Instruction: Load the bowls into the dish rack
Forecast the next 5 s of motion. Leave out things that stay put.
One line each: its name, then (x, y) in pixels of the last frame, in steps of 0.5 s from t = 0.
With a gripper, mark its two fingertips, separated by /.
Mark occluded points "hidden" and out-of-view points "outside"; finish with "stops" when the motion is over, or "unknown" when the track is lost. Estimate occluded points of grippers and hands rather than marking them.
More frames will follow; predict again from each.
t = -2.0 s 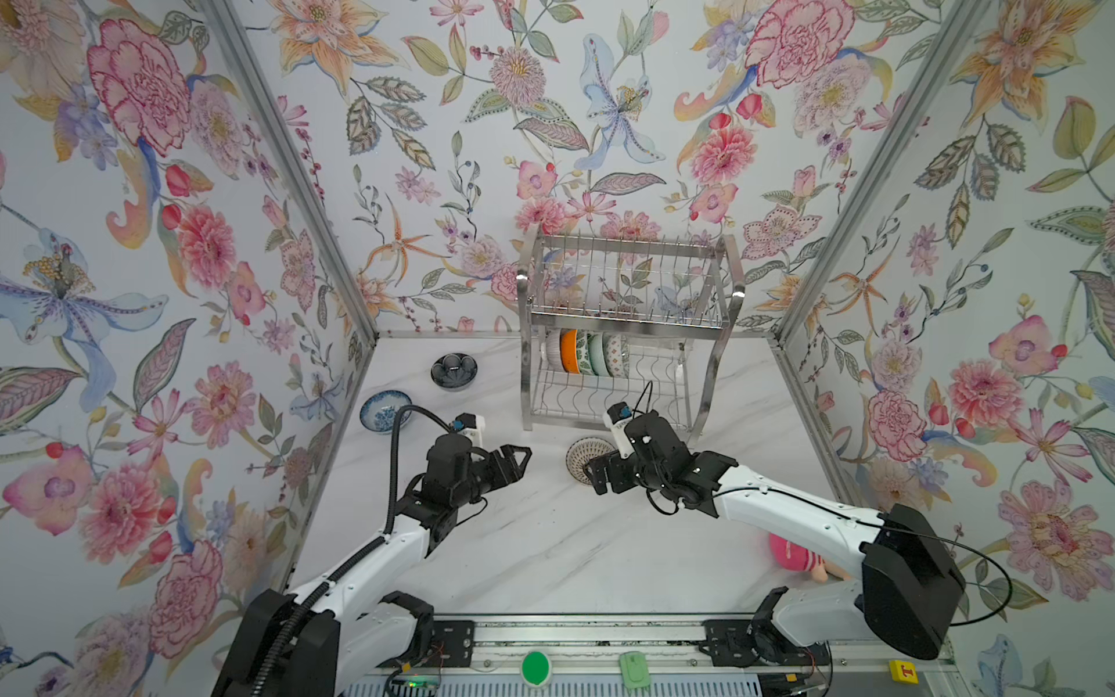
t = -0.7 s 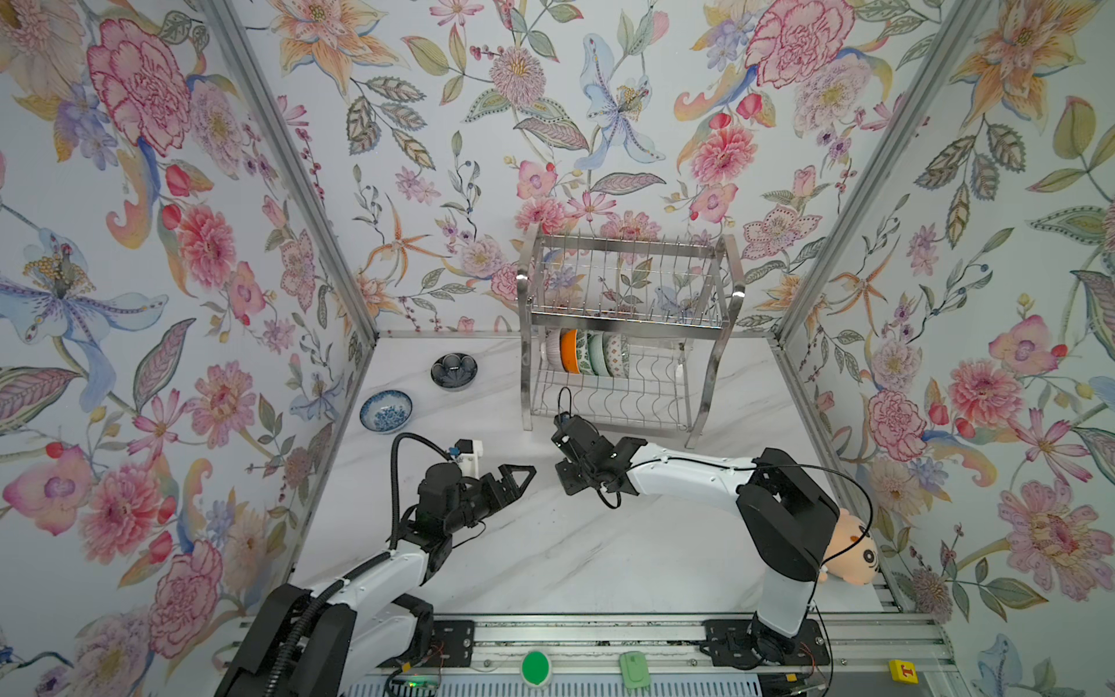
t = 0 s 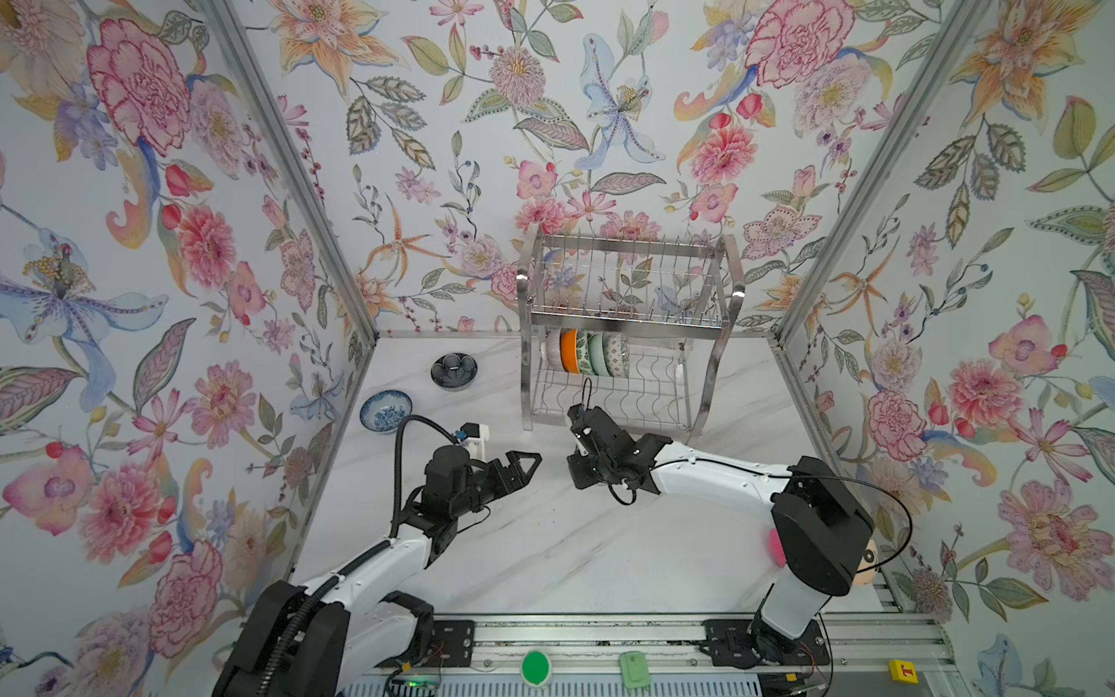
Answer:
brown patterned white bowl: hidden (613, 432) (641, 394) (640, 376) (638, 366) (636, 360) stops
left gripper: (542, 455)/(526, 483) (566, 441)/(552, 467) (589, 423)/(575, 448) (598, 410)/(584, 435) stops
right gripper: (568, 458)/(578, 488) (596, 436)/(603, 460) (631, 392)/(634, 413) (632, 373)/(633, 391) (634, 362)/(634, 380) (637, 351)/(633, 370) (639, 344)/(634, 362) (635, 340)/(631, 358) stops

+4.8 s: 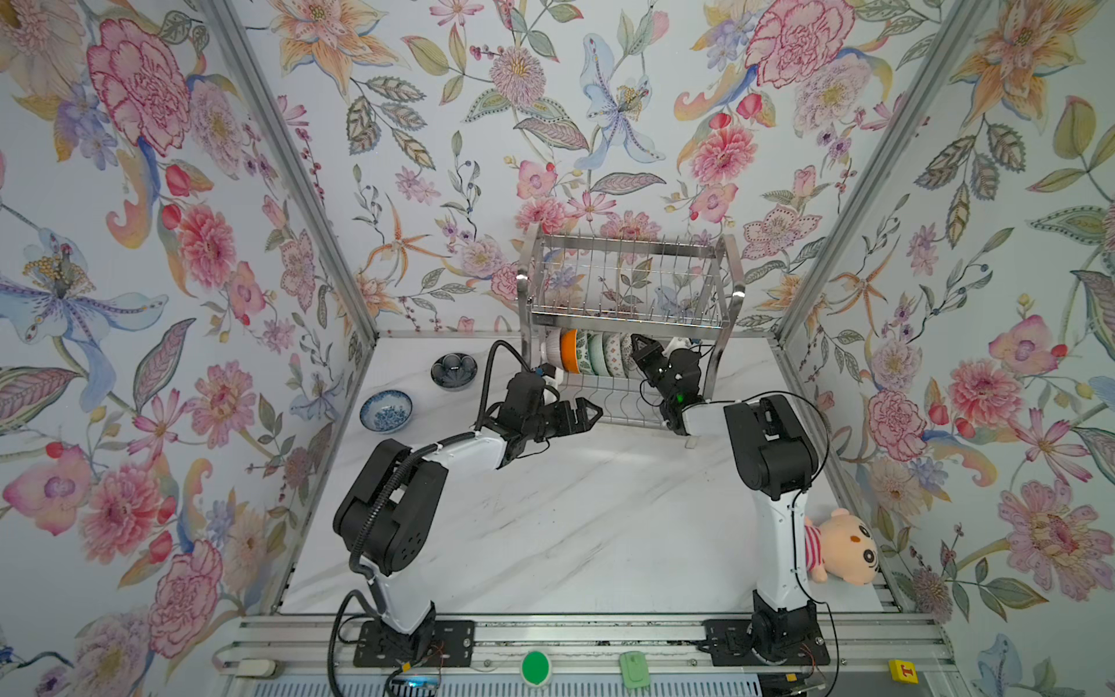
right gripper: (632, 335)/(631, 355) (632, 335)/(631, 356) (632, 339)/(632, 358) (632, 340)/(632, 359) (632, 340)/(632, 359) (637, 341)/(637, 360) (638, 342)/(639, 362) (638, 342)/(639, 362) (639, 343)/(641, 364) (643, 342)/(646, 362) (639, 356)/(642, 378)

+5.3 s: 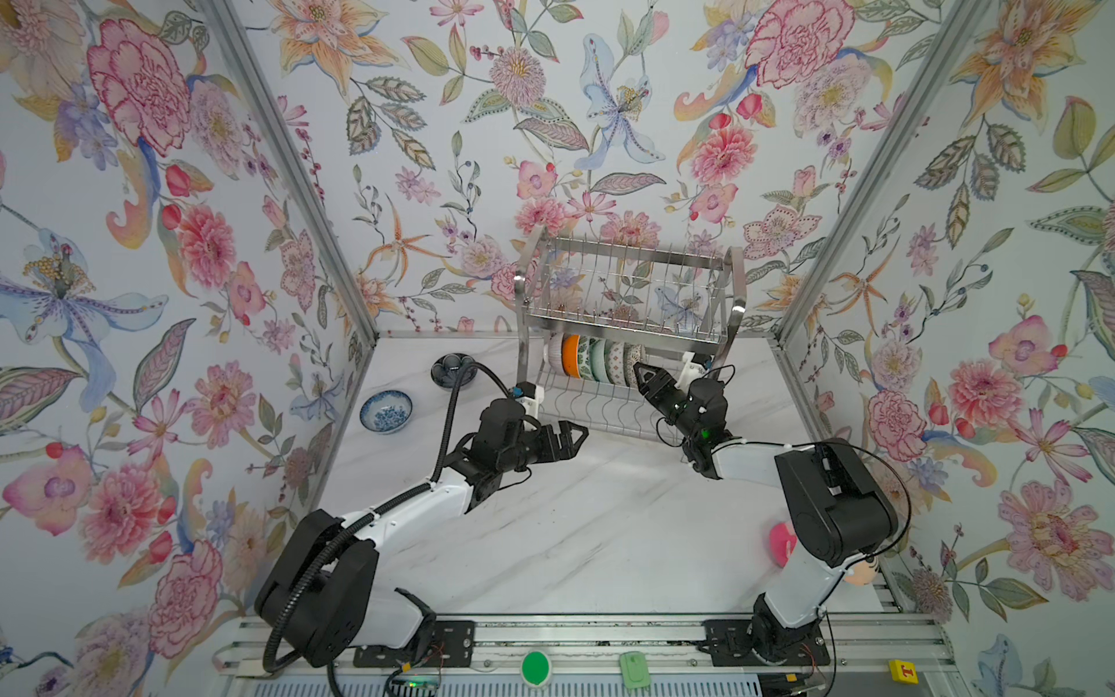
left gripper: (589, 429)/(573, 457) (578, 438)/(564, 466) (576, 439)/(563, 467) (574, 438)/(562, 467) (560, 437)/(549, 466) (537, 436)/(528, 464) (463, 389)/(469, 416) (436, 399)/(441, 427) (439, 396)/(442, 423) (437, 394)/(439, 419) (450, 402)/(451, 427)
right gripper: (636, 364)/(639, 387) (631, 366)/(636, 388) (622, 364)/(629, 387) (606, 370)/(617, 396) (588, 385)/(603, 413) (573, 403)/(591, 432) (533, 418)/(552, 450) (505, 434)/(526, 464) (509, 438)/(530, 465) (519, 435)/(540, 461) (537, 437)/(556, 463)

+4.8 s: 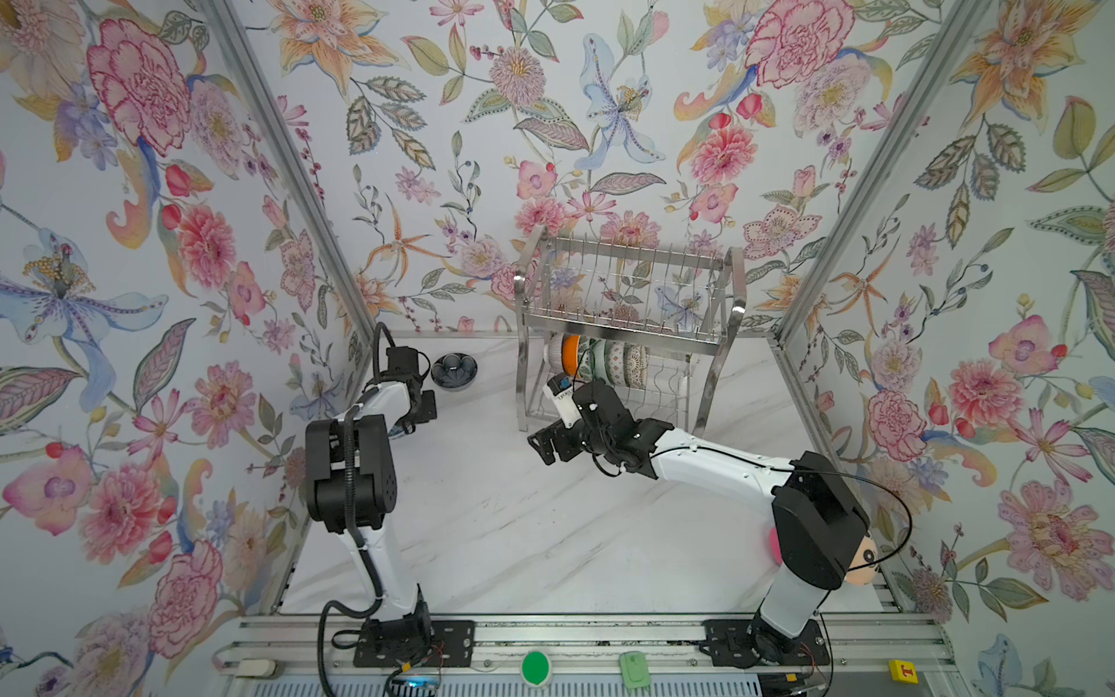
blue and white floral bowl: (394, 418) hidden hidden hidden hidden hidden hidden (584, 457) (584, 457) hidden hidden
left gripper: (434, 394)/(436, 418) (474, 414)/(474, 440) (515, 435)/(513, 463) (563, 442)/(559, 471) (608, 446)/(603, 476) (613, 453)/(610, 483) (615, 455)/(610, 484) (597, 433)/(590, 462) (555, 436)/(546, 461) (521, 469)/(508, 495) (517, 476)/(502, 502)
right gripper: (528, 437)/(547, 464) (550, 436)/(568, 463) (572, 434)/(590, 462) (599, 436)/(615, 464) (624, 441)/(638, 469) (627, 444)/(641, 472) (632, 444)/(646, 472) (627, 442)/(640, 470) (595, 448)/(609, 475) (546, 458)/(559, 487) (541, 463)/(553, 491)

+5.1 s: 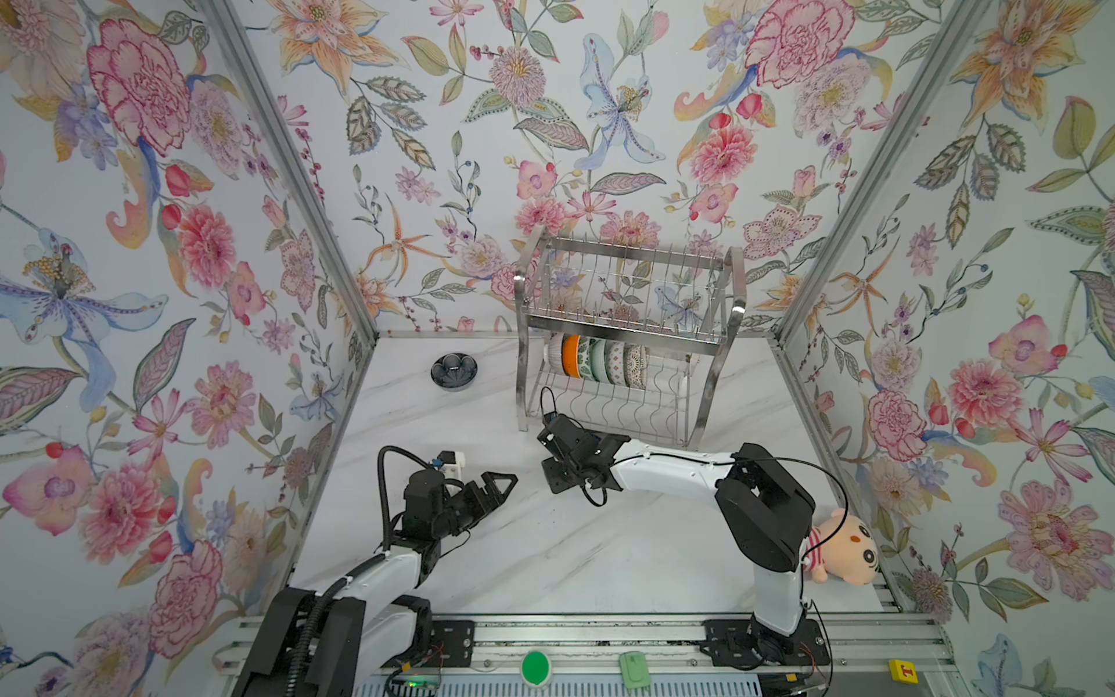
blue and white floral bowl: hidden hidden hidden hidden hidden hidden hidden (729, 401) (708, 387) (686, 372) (669, 364)
left gripper: (517, 476)/(502, 502) (517, 470)/(502, 498) (542, 463)/(527, 489) (586, 460)/(570, 484) (619, 450)/(601, 473) (636, 434)/(620, 458) (653, 419)/(638, 442) (667, 406)/(653, 431) stops
right gripper: (542, 464)/(554, 491) (542, 460)/(554, 490) (579, 460)/(589, 490) (639, 459)/(644, 491) (678, 452)/(679, 482) (697, 427)/(701, 453) (715, 402)/(724, 424) (727, 379)/(739, 398) (712, 368)/(724, 387) (698, 357)/(710, 376) (685, 354)/(697, 373)

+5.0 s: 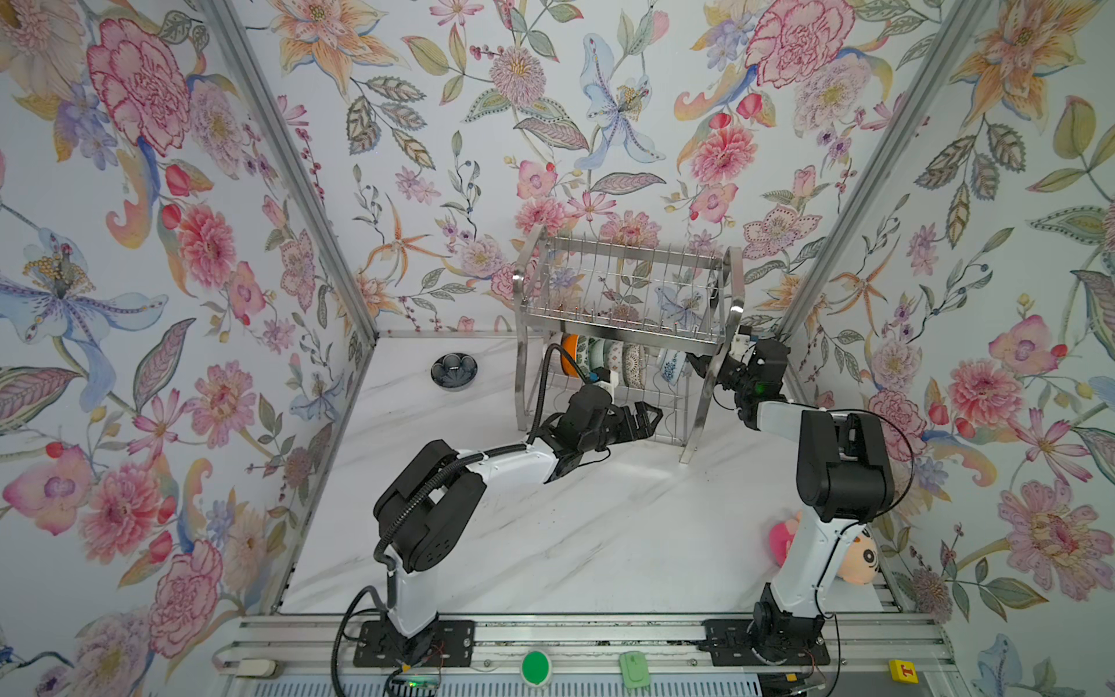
left gripper: (662, 409)/(650, 436) (659, 413)/(646, 439) (657, 416)/(645, 441) (656, 416)/(643, 442) (655, 416)/(643, 442) (654, 415)/(643, 441) (652, 415)/(642, 441) (646, 416)/(636, 444) (597, 415)/(590, 446) (515, 398)/(514, 424) (446, 383)/(463, 403)
right gripper: (685, 354)/(697, 373) (671, 352)/(683, 369) (659, 350)/(671, 371) (657, 350)/(672, 374) (660, 350)/(675, 376) (664, 350)/(678, 377) (676, 352)/(692, 379) (723, 348)/(738, 378) (732, 354)/(743, 382) (662, 390)/(673, 421) (575, 430)/(587, 460)

